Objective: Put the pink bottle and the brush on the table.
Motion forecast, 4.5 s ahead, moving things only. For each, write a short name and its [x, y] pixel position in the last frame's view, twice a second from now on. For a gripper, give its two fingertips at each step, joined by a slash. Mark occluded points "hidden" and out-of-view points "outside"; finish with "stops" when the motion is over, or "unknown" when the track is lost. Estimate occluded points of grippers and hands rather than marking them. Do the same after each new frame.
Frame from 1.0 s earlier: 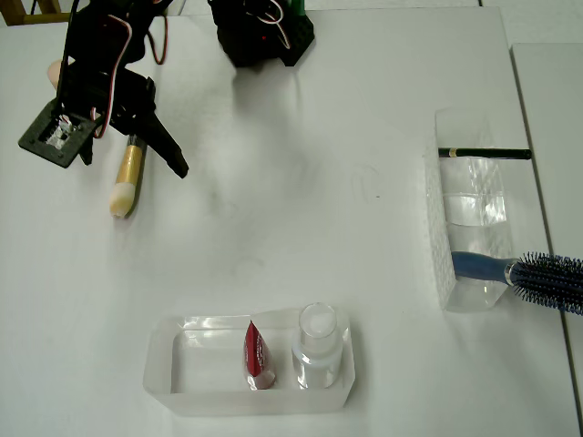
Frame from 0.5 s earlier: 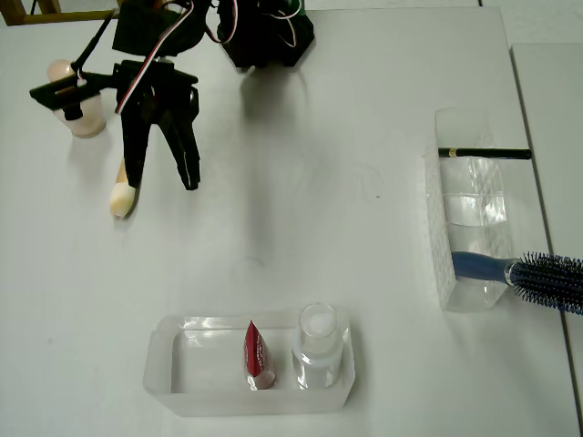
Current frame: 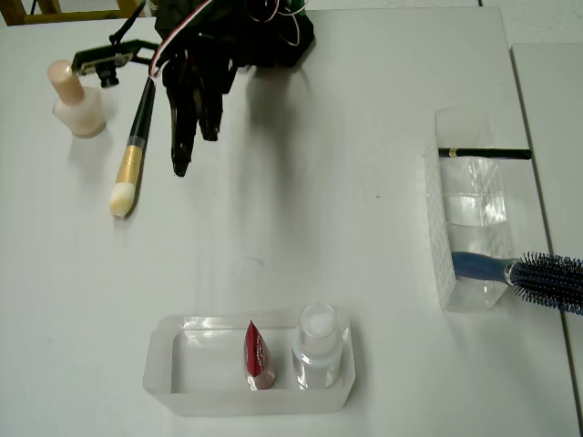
gripper: [179, 172]/[199, 164] [232, 163]/[233, 163] [249, 161]/[249, 161] [251, 161]/[251, 161] stops

